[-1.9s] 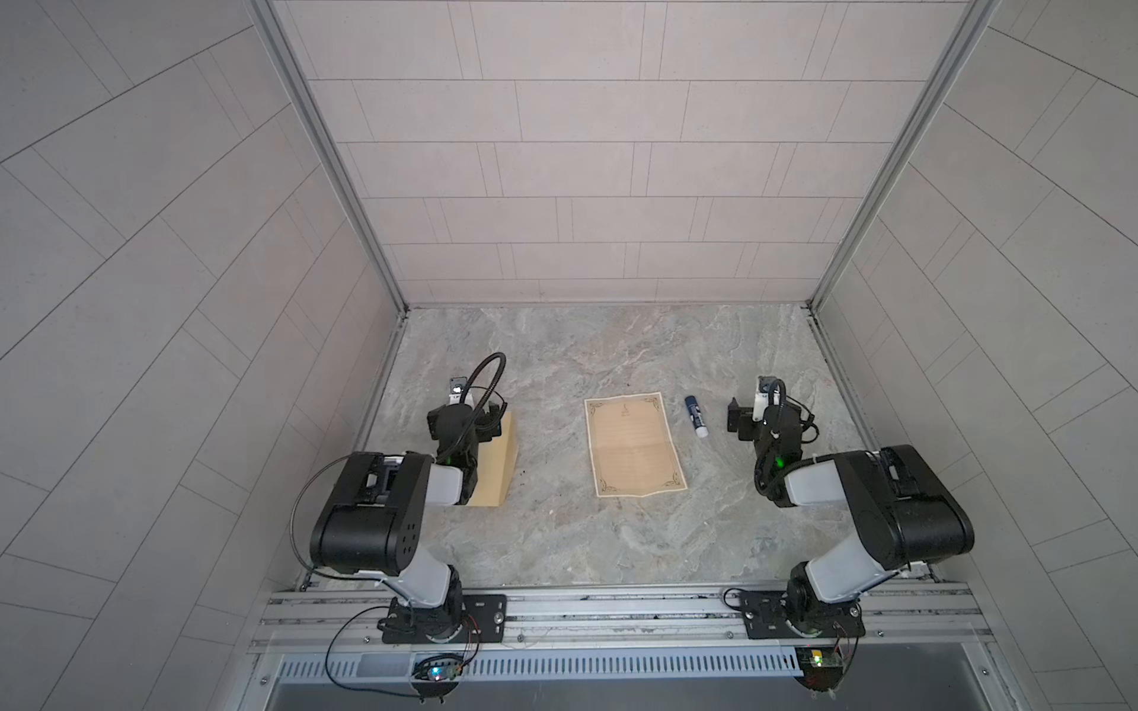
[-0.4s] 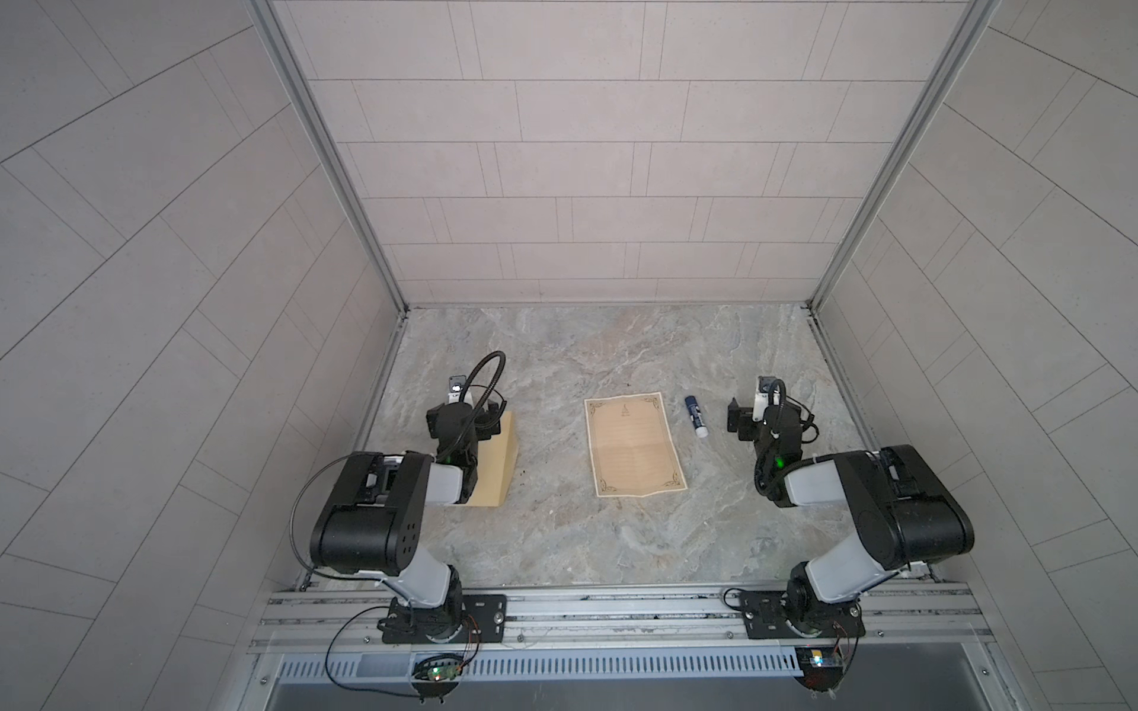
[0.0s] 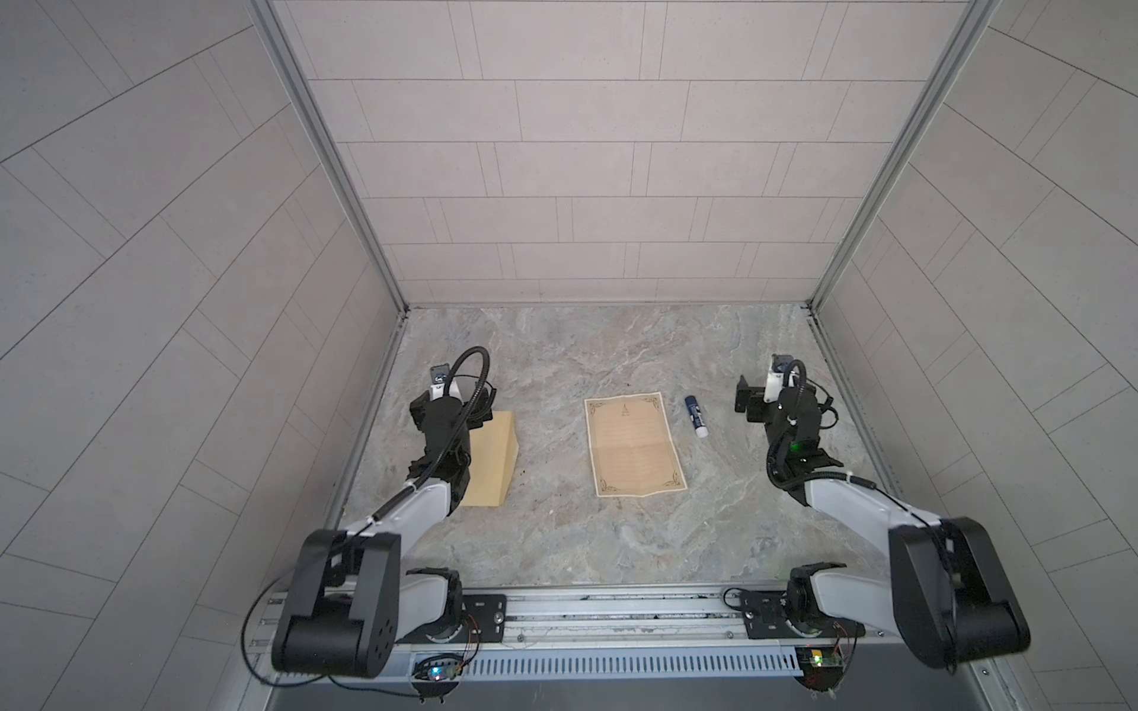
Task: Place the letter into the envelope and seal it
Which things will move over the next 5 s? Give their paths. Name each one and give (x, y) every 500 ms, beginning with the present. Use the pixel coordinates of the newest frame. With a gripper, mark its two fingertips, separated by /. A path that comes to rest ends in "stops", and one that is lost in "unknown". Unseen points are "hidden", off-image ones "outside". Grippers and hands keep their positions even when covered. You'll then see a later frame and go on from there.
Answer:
tan and cream letter paper: (633, 446) (633, 446) (633, 446) (633, 446) (633, 446) (635, 437) (639, 414) (644, 391) (640, 377) (638, 391) (638, 407)
left gripper: (416, 400)/(491, 386) (448, 375)/(525, 366) (501, 411)/(549, 412) (522, 418)/(561, 427) (533, 422)/(566, 436) (533, 423)/(565, 437) (532, 424)/(565, 437) (530, 425)/(565, 437) (530, 411)/(569, 437) (546, 400)/(590, 437) (573, 396)/(608, 434)
right gripper: (742, 379)/(811, 384) (747, 366)/(820, 370) (717, 416)/(770, 416) (690, 448)/(728, 444) (671, 466)/(698, 458) (665, 457)/(686, 448) (666, 434)/(679, 427) (667, 411)/(673, 407) (670, 391)/(674, 387) (683, 402)/(686, 396) (679, 418)/(683, 412)

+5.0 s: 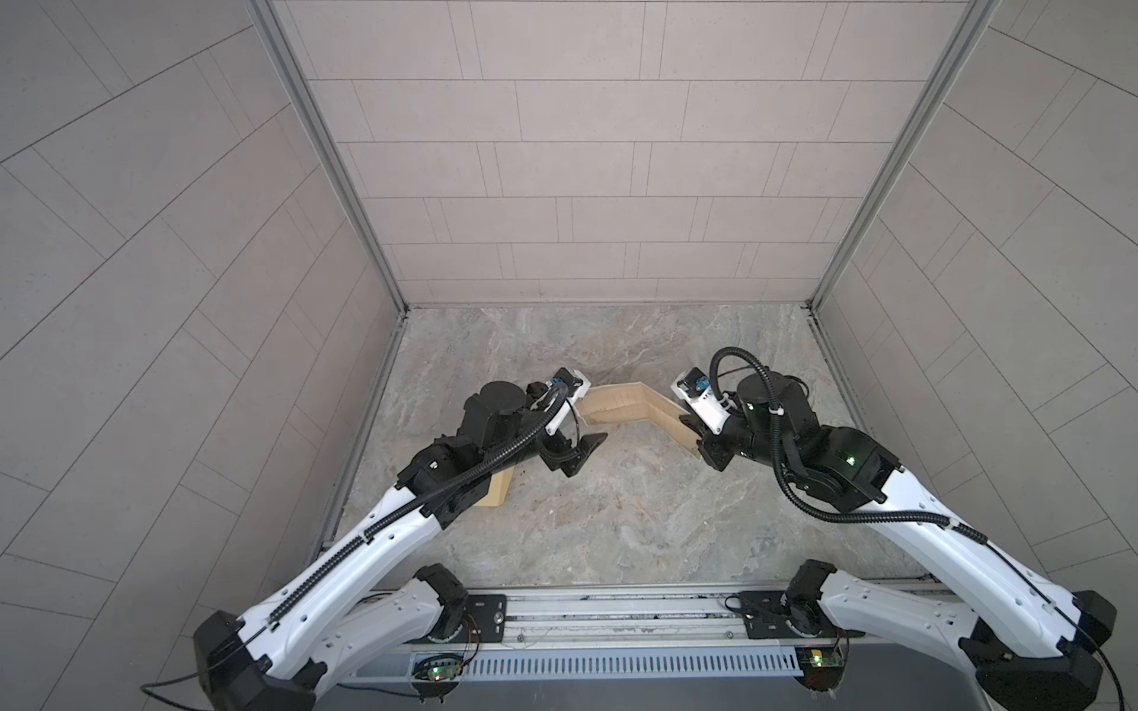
tan and cream letter paper: (638, 407) (635, 419) (631, 431) (628, 437) (613, 433) (613, 453) (615, 476) (609, 467) (615, 455) stops
left gripper: (573, 396)/(608, 434) (580, 401)/(612, 440) (592, 418)/(609, 439) (597, 428)/(601, 434) (590, 421)/(594, 426) (593, 424)/(596, 429) (602, 436)/(605, 442) (603, 441)/(605, 446) (596, 430)/(606, 466) (590, 424)/(607, 488) (597, 433)/(608, 494)
right gripper: (679, 418)/(683, 412) (673, 426)/(677, 421) (662, 434)/(666, 429) (649, 437)/(653, 432) (640, 440)/(660, 407) (657, 451)/(677, 406) (630, 459)/(650, 414) (616, 455)/(627, 431) (622, 450)/(629, 437) (630, 447)/(634, 442) (627, 459)/(629, 452)

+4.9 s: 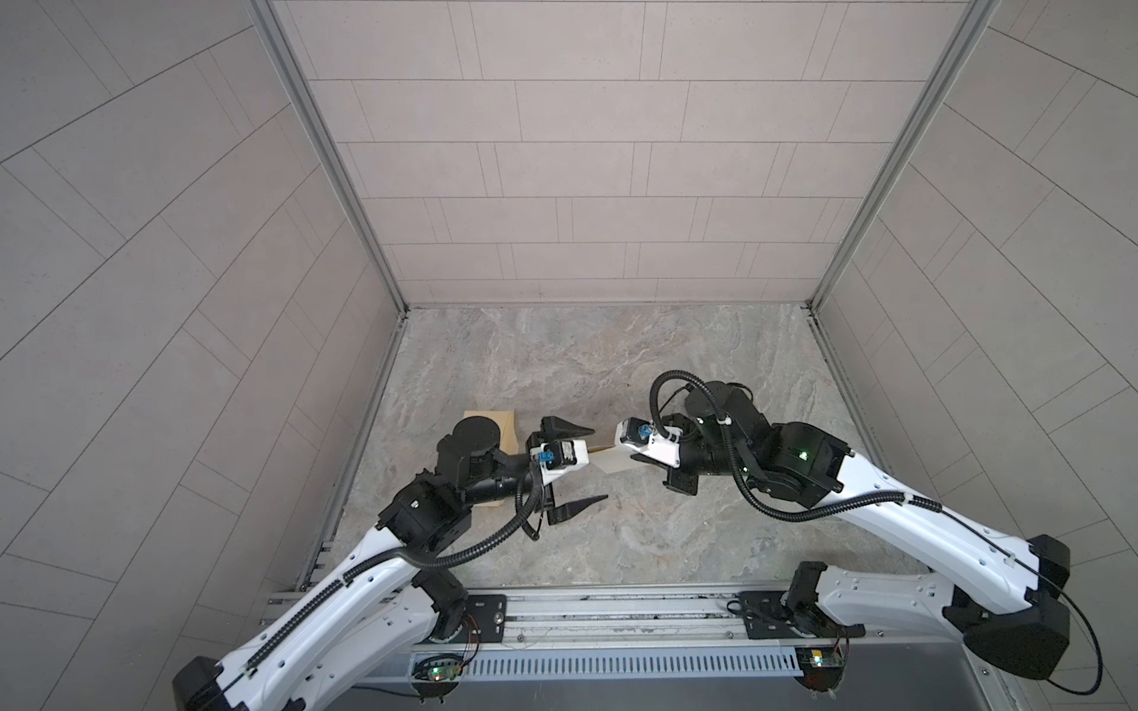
tan and cream letter paper: (619, 453) (610, 460) (608, 461) (605, 462) (604, 458) (607, 457) (609, 457) (608, 453) (597, 433) (587, 413) (590, 410)
left gripper: (596, 430)/(608, 496) (601, 443)/(610, 487) (604, 454)/(610, 478) (606, 464)/(609, 471) (602, 462)/(606, 467) (600, 460)/(603, 466) (597, 456)/(600, 461) (592, 445)/(594, 451) (584, 423)/(586, 428) (576, 401)/(578, 406) (581, 396)/(582, 402)
right gripper: (629, 457)/(631, 450) (617, 466)/(619, 460) (613, 467)/(615, 461) (609, 467)/(611, 462) (613, 464)/(615, 459) (620, 461)/(622, 456) (632, 453)/(634, 447) (643, 444)/(648, 434) (642, 443)/(660, 419) (640, 443)/(672, 405) (626, 435)/(654, 401)

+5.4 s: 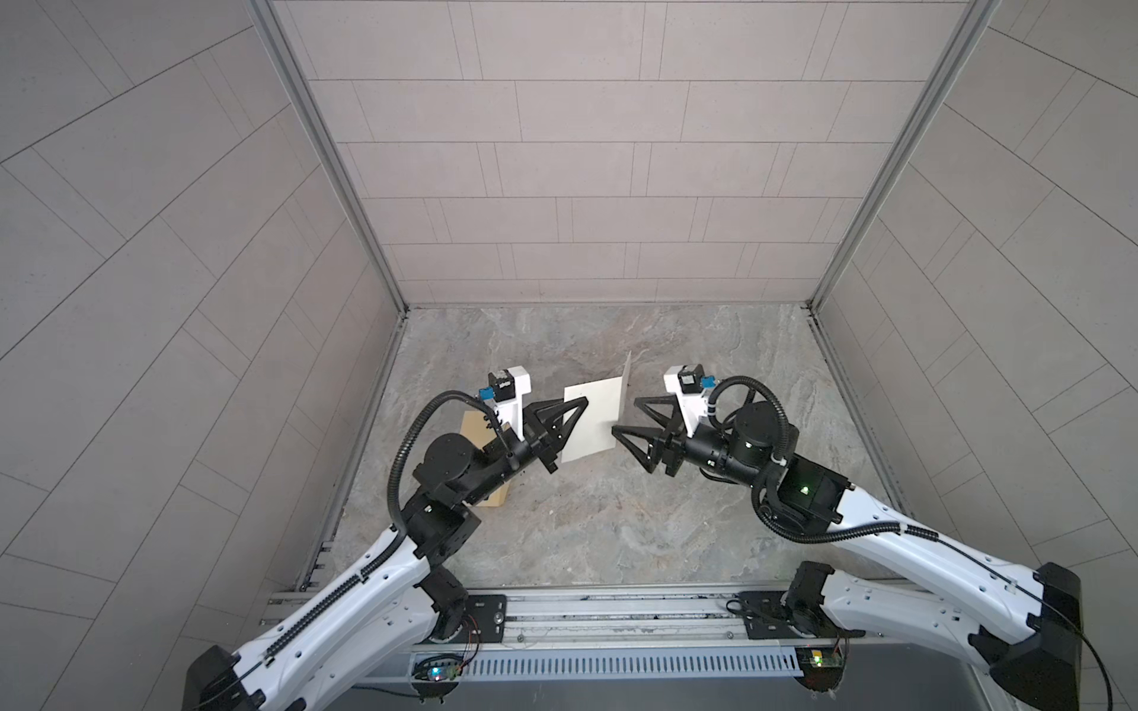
tan and cream letter paper: (596, 411) (593, 416) (597, 424) (634, 445) (632, 472) (617, 482) (607, 483) (603, 480) (598, 477) (587, 465) (575, 450)
left gripper: (587, 396)/(589, 402) (584, 399)/(586, 404) (578, 404)/(585, 418) (567, 418)/(592, 470) (587, 441)/(600, 503) (599, 453)/(607, 504) (599, 461)/(607, 497) (596, 467)/(604, 490) (593, 473)/(601, 483) (582, 459)/(590, 466) (570, 440)/(575, 447)
right gripper: (612, 428)/(635, 400) (606, 422)/(618, 408) (612, 423)/(614, 417) (643, 443)/(646, 437) (641, 469)/(644, 463) (628, 484)/(630, 478) (621, 489)/(623, 482) (619, 487)/(621, 479) (617, 484)/(619, 477) (624, 476)/(629, 465) (633, 467)/(642, 452)

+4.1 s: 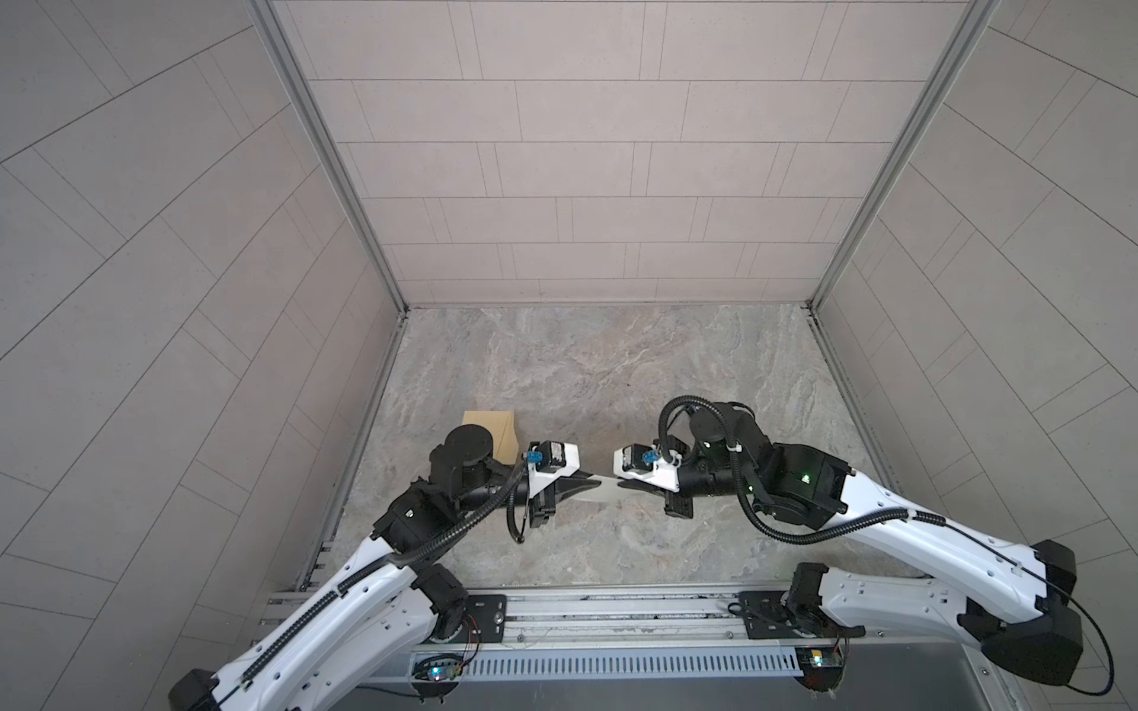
tan and cream letter paper: (597, 476) (585, 462) (573, 447) (560, 432) (516, 410) (489, 396) hidden hidden hidden hidden hidden
yellow-brown envelope: (485, 459) (485, 459) (485, 459) (485, 459) (485, 459) (485, 459) (485, 459) (485, 459) (487, 458) (503, 453) (548, 448)
left gripper: (592, 475)/(601, 482) (580, 456)/(587, 462) (567, 437)/(573, 443) (555, 418)/(558, 423) (513, 409)/(517, 412) (484, 405)/(489, 406) (476, 407)/(481, 409) (468, 410)/(473, 412) stops
right gripper: (617, 483)/(619, 476) (626, 475)/(632, 463) (635, 466)/(645, 449) (644, 457)/(658, 435) (604, 447)/(627, 433) (568, 441)/(594, 432) (539, 442)/(559, 433) (509, 442)/(524, 434) (512, 446)/(513, 440) (530, 441)/(532, 435) (569, 434)/(571, 428)

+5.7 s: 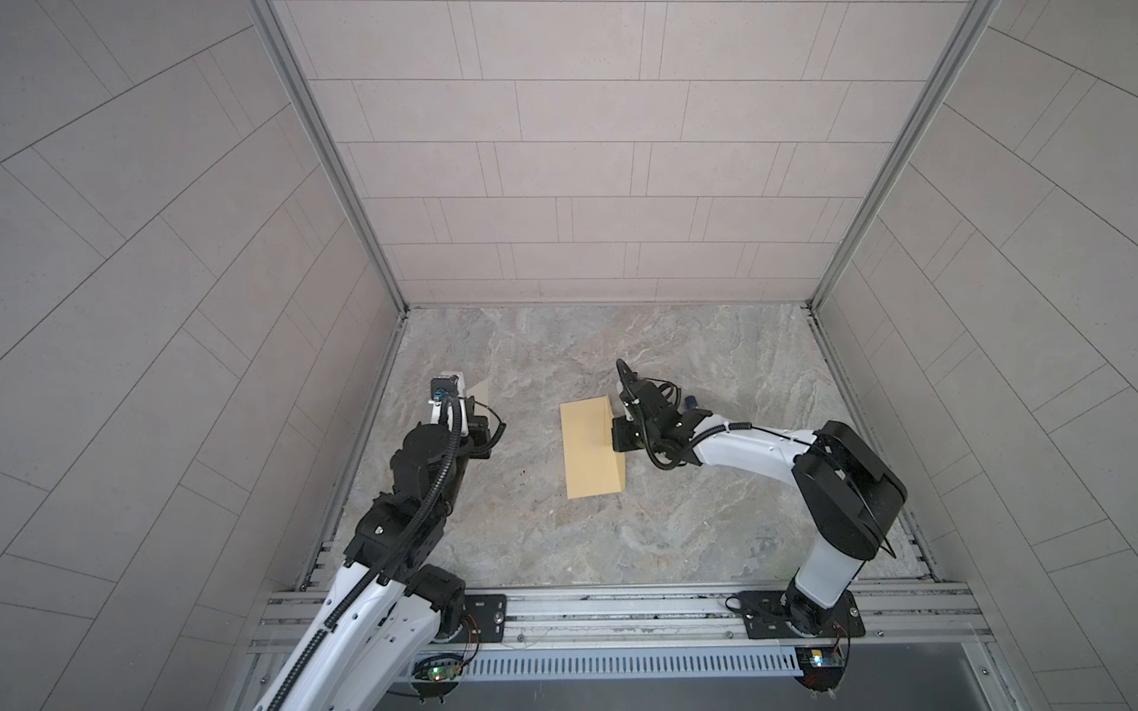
tan and cream letter paper: hidden (475, 403) (490, 401) (511, 391) (522, 385) (527, 386) (538, 385) (566, 389) (575, 414) (585, 440) (589, 450)
left gripper: (466, 411)/(471, 412) (468, 402)/(474, 402) (476, 392)/(481, 393) (487, 381)/(492, 384) (494, 376)/(499, 379) (499, 377)/(504, 381) (501, 380)/(514, 384) (500, 388)/(537, 395) (529, 402)/(554, 413) (558, 416)/(571, 432) (570, 423)/(573, 430)
right gripper: (612, 432)/(613, 427) (621, 427)/(624, 420) (621, 405)/(628, 399) (602, 385)/(611, 380) (575, 380)/(583, 376) (558, 377)/(564, 371) (560, 376)/(563, 371) (581, 378)/(582, 373) (586, 404)/(588, 398) (592, 429)/(593, 424) (592, 435)/(594, 431)

